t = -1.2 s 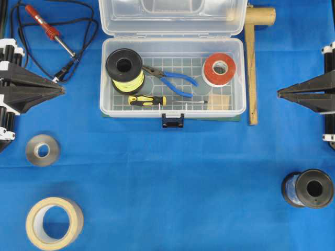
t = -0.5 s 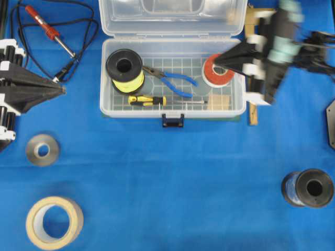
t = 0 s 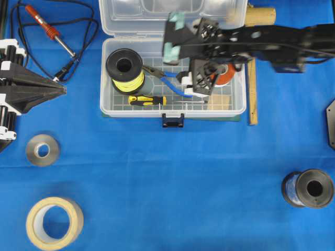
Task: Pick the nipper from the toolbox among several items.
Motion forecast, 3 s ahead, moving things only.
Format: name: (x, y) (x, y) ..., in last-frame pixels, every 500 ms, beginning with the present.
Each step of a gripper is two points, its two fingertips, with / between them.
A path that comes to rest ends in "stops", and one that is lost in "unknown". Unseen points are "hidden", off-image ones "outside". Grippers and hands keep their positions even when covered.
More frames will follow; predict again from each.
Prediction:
blue-handled nipper pliers: (171, 81) (171, 81) (171, 80) (173, 72) (172, 150) (169, 168) (169, 168)
robot's right gripper: (174, 78)/(181, 53) (172, 84)/(175, 68) (173, 76)/(175, 68) (187, 64)/(189, 55) (184, 149)/(183, 140) (177, 169)/(178, 161) (178, 179)/(181, 147)

